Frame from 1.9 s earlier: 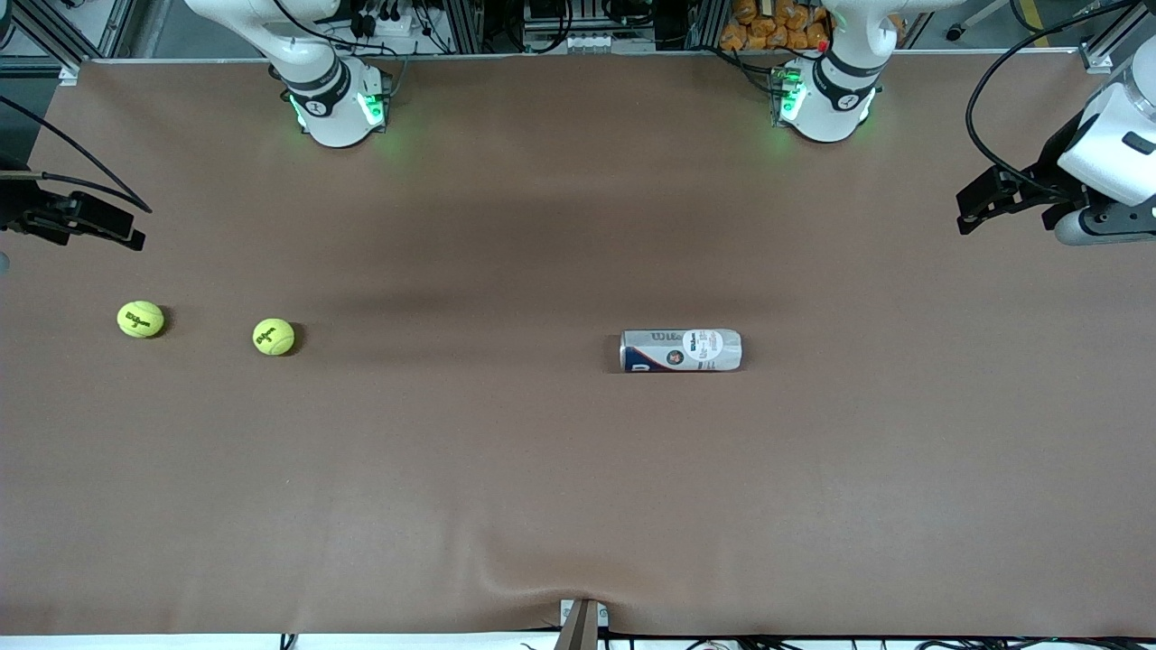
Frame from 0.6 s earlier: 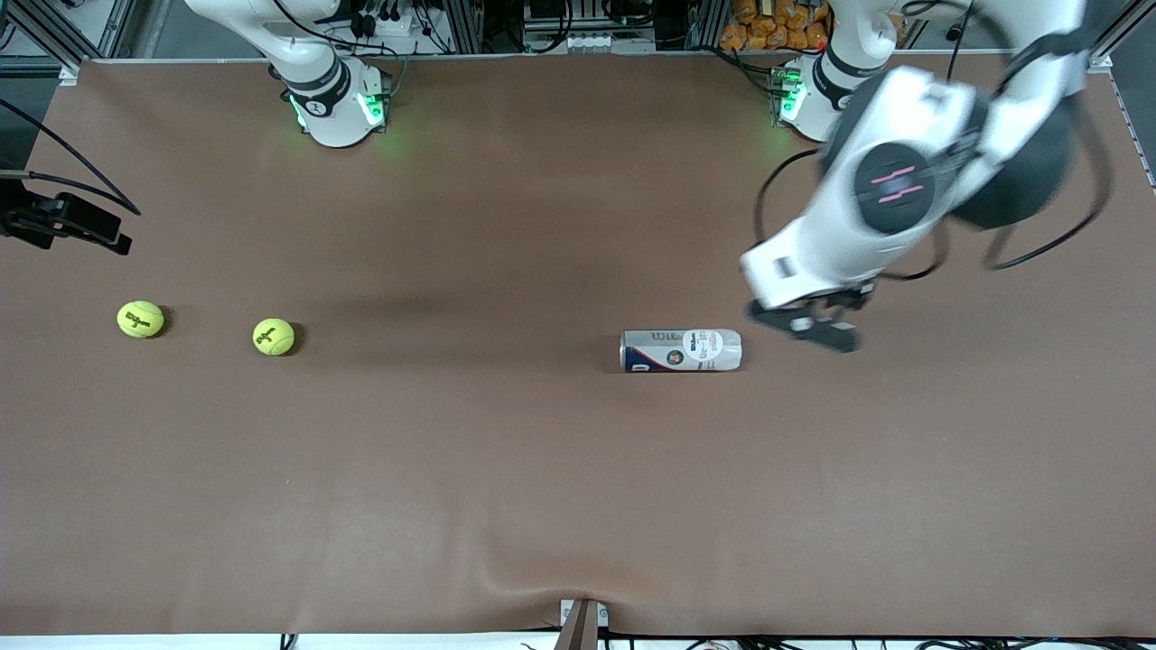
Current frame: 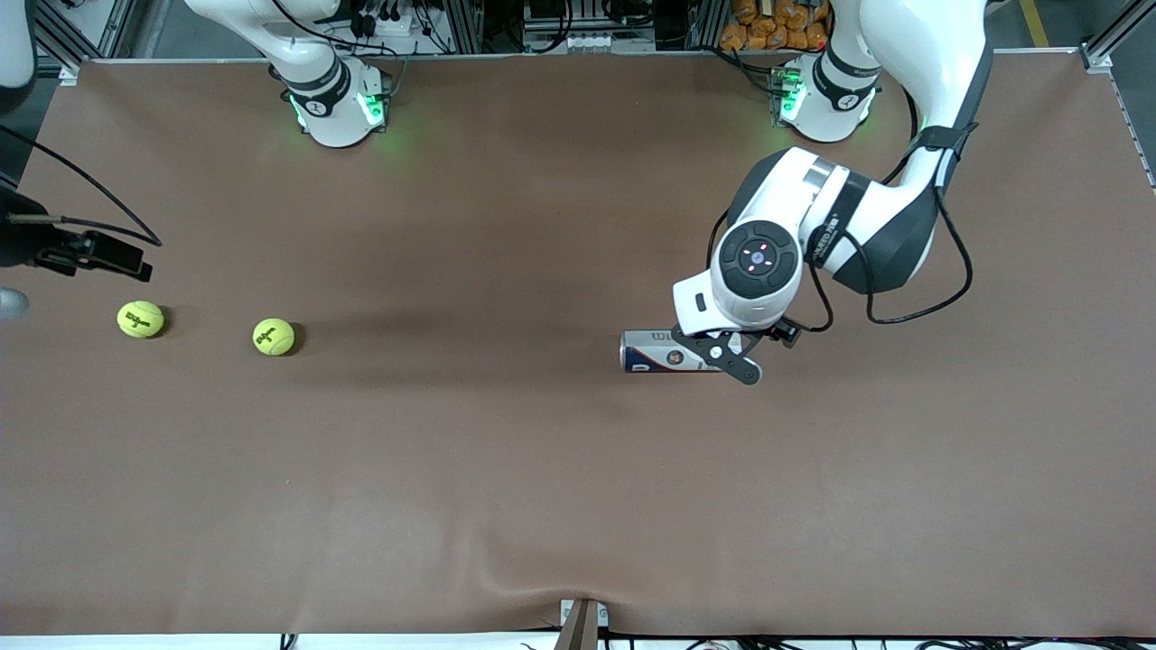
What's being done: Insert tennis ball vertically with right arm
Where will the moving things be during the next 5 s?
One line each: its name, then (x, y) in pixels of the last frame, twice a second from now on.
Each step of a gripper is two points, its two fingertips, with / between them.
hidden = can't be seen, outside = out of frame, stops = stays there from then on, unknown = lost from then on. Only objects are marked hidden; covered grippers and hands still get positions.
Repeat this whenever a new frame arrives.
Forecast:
yellow tennis ball: (273, 336) (273, 336) (273, 336) (273, 336) (273, 336) (273, 336) (273, 336) (273, 336) (274, 336) (232, 331) (187, 326)
robot's left gripper: (720, 303)/(771, 332) (715, 309)/(754, 347) (708, 322)/(731, 368) (708, 326)/(719, 374) (705, 324)/(710, 371) (710, 320)/(714, 366) (713, 316)/(718, 362) (716, 315)/(722, 361) (719, 319)/(725, 364) (719, 328)/(726, 372) (720, 331)/(726, 376)
robot's right gripper: (78, 268)/(146, 273) (88, 274)/(156, 279) (146, 282)/(206, 286) (174, 291)/(229, 294) (207, 309)/(257, 311) (232, 317)/(279, 318) (242, 323)/(288, 323) (248, 330)/(293, 330) (255, 331)/(293, 331) (250, 333)/(282, 331) (191, 329)/(228, 327)

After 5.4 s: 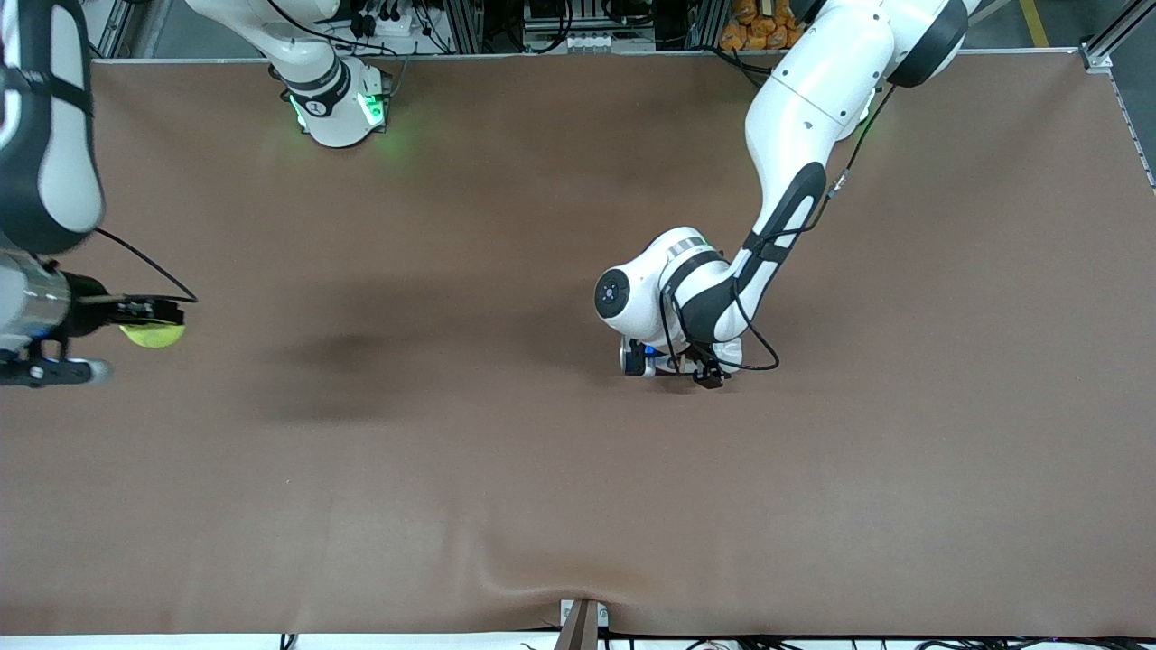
white and blue tennis ball can: (681, 356) (682, 359) (680, 361) (669, 363) (636, 365) (602, 370) (543, 375) (520, 371) (517, 360) (523, 348) (526, 344)
yellow tennis ball: (152, 321) (140, 320) (137, 320) (137, 320) (137, 320) (137, 320) (137, 320) (138, 320) (140, 320) (157, 321) (216, 322)
robot's left gripper: (720, 333)/(726, 375) (722, 338)/(728, 376) (720, 342)/(725, 380) (709, 343)/(716, 380) (675, 349)/(682, 386) (638, 359)/(647, 396) (571, 376)/(584, 413) (536, 383)/(552, 416) (517, 371)/(536, 402) (517, 355)/(537, 386) (519, 351)/(540, 381)
robot's right gripper: (138, 319)/(180, 318) (119, 313)/(163, 315) (120, 313)/(163, 316) (121, 314)/(164, 316) (121, 314)/(164, 316) (121, 314)/(164, 316) (121, 314)/(164, 316) (122, 314)/(165, 317) (123, 314)/(166, 317) (131, 314)/(174, 318) (193, 315)/(234, 325)

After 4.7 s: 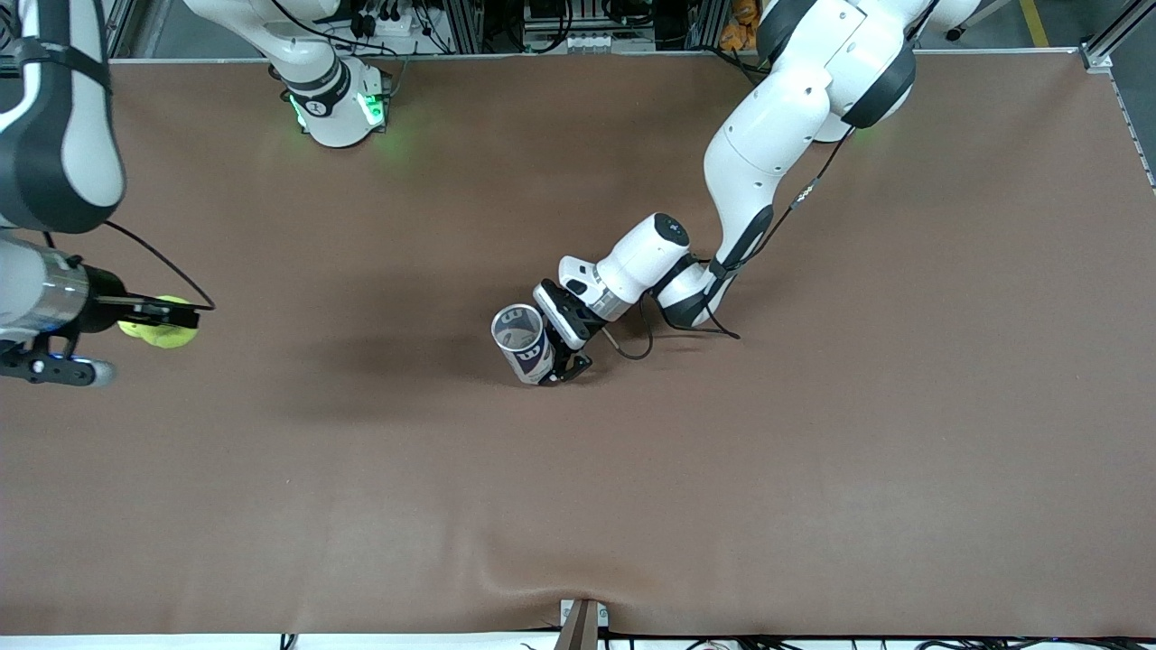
yellow tennis ball: (168, 321) (252, 323) (345, 314) (410, 309) (450, 313) (490, 316) (512, 322) (516, 329) (520, 336) stops
robot's right gripper: (150, 314)/(193, 320) (237, 316)/(276, 329) (328, 303)/(364, 322) (433, 287)/(465, 309) (484, 293)/(514, 316) (499, 292)/(528, 316) (491, 301)/(524, 330) (486, 297)/(527, 333) (395, 299)/(443, 330) (200, 294)/(257, 315) (86, 304)/(146, 313)

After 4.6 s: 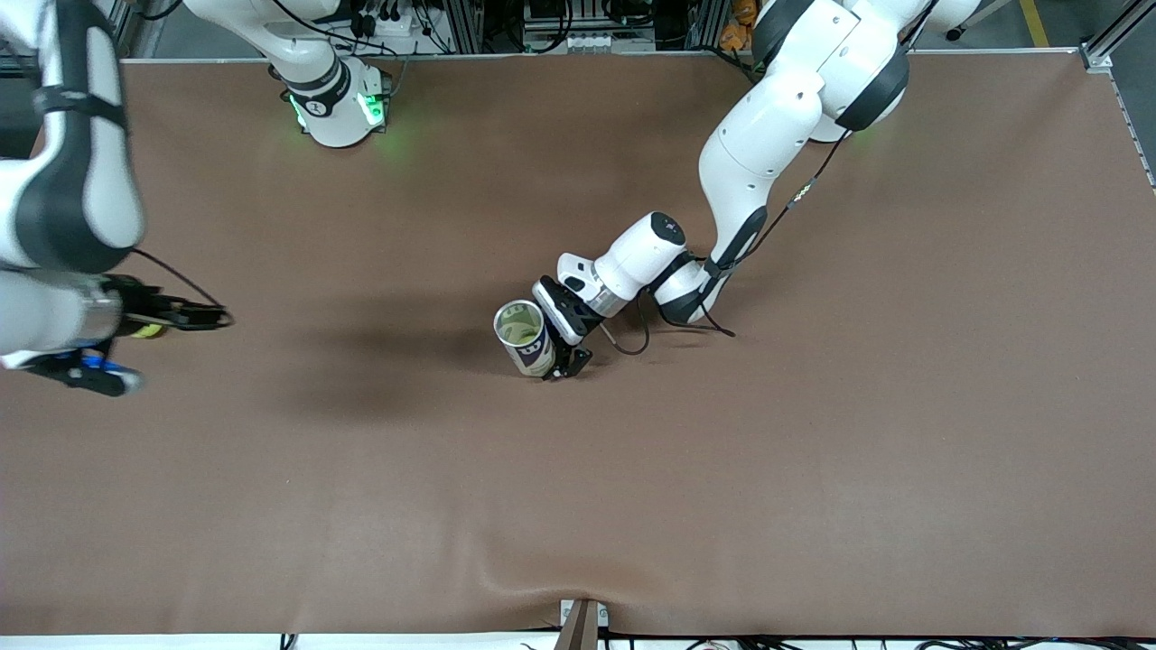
yellow tennis ball: (141, 320) (141, 320) (141, 320) (141, 320) (141, 320) (147, 324) (158, 332) (265, 328) (390, 309) (473, 295) (515, 303)
robot's right gripper: (158, 293)/(217, 310) (86, 313)/(144, 321) (96, 330)/(148, 331) (100, 330)/(150, 328) (115, 327)/(162, 326) (129, 330)/(161, 330) (138, 336)/(176, 341) (246, 331)/(282, 345) (373, 308)/(406, 330) (474, 291)/(503, 316) (510, 301)/(537, 327)

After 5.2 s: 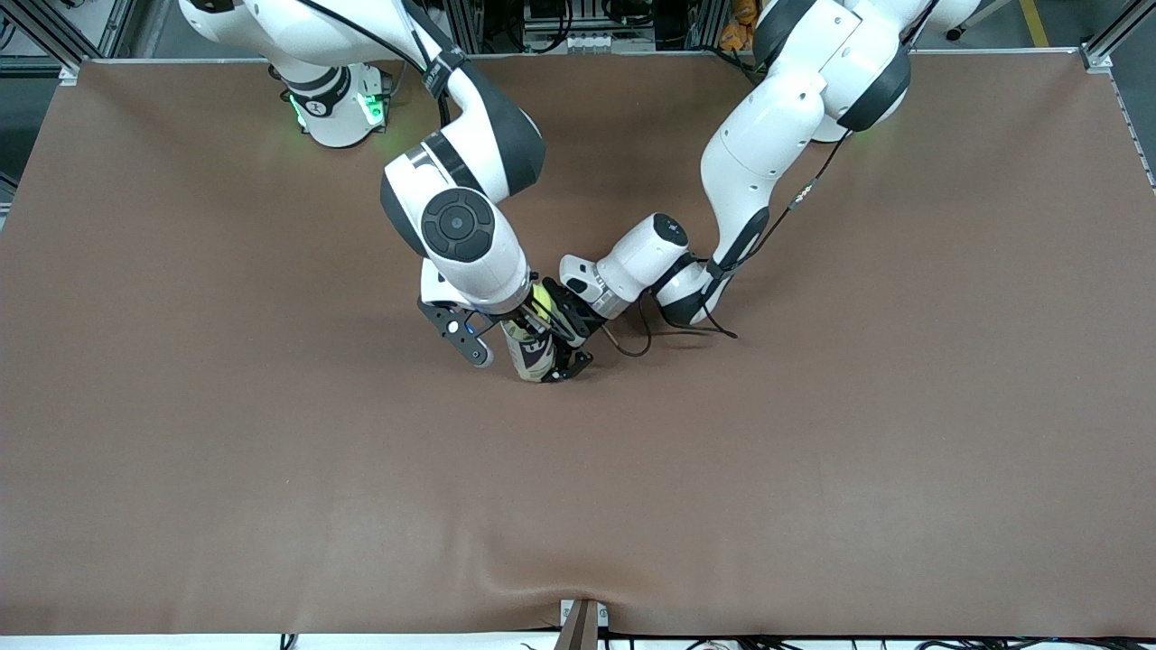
yellow tennis ball: (529, 305) (525, 317) (522, 327) (521, 327) (522, 331) stops
robot's left gripper: (519, 346)/(541, 379) (519, 346)/(542, 379) (519, 346)/(542, 380) (519, 345)/(543, 380) (519, 345)/(543, 380) (519, 344)/(543, 380) (520, 342)/(545, 379) (524, 339)/(550, 375) (541, 329)/(568, 365) (549, 322)/(580, 357) (578, 339)/(617, 369)
robot's right gripper: (508, 303)/(534, 329) (501, 302)/(537, 338) (499, 301)/(537, 340) (485, 292)/(526, 329) (478, 287)/(521, 323) (480, 292)/(522, 328) (407, 285)/(455, 322) (185, 285)/(242, 318) (75, 288)/(135, 317) (90, 289)/(151, 315) (102, 310)/(161, 334)

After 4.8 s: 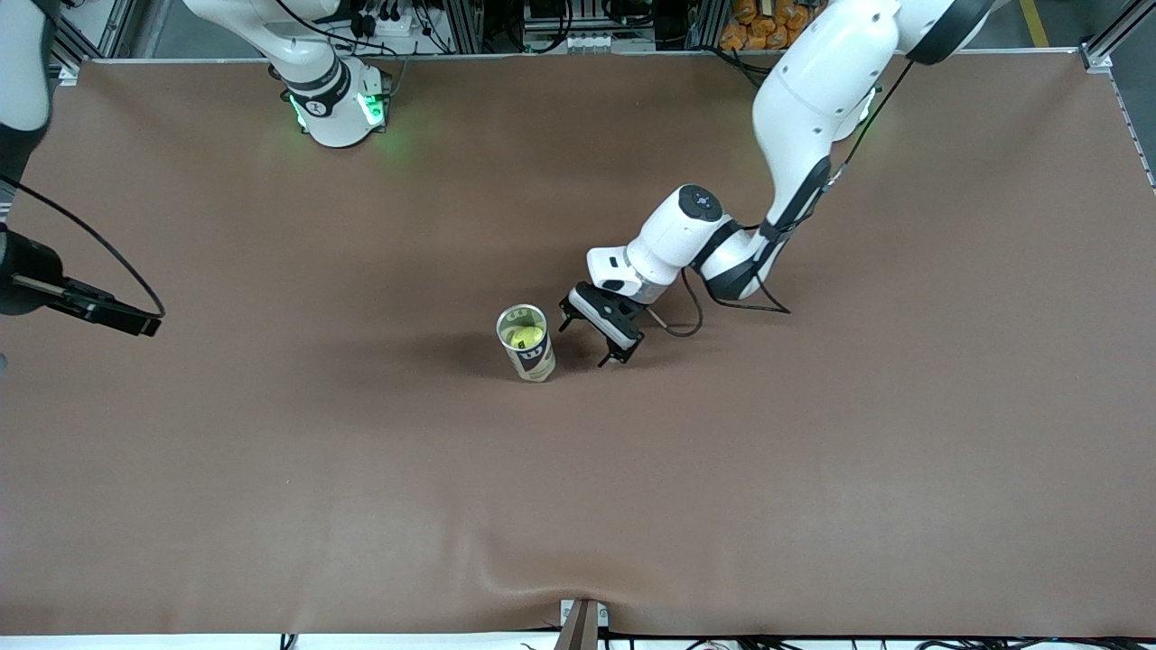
robot's left gripper: (561, 331)/(597, 363) (624, 352)/(670, 379) (685, 358)/(740, 378) (763, 355)/(827, 368) (854, 330)/(925, 332) (930, 292)/(1005, 286) (976, 264)/(1053, 251) (994, 241)/(1071, 225) (1016, 236)/(1091, 218) (1024, 248)/(1101, 236) (1016, 258)/(1095, 252)
robot's right gripper: (92, 301)/(153, 327) (82, 306)/(141, 327) (64, 279)/(127, 297) (68, 263)/(132, 279) (86, 262)/(157, 264) (73, 260)/(145, 262) (66, 259)/(140, 262) (65, 259)/(139, 262) (61, 257)/(135, 261) (50, 249)/(125, 253) (50, 249)/(125, 253)

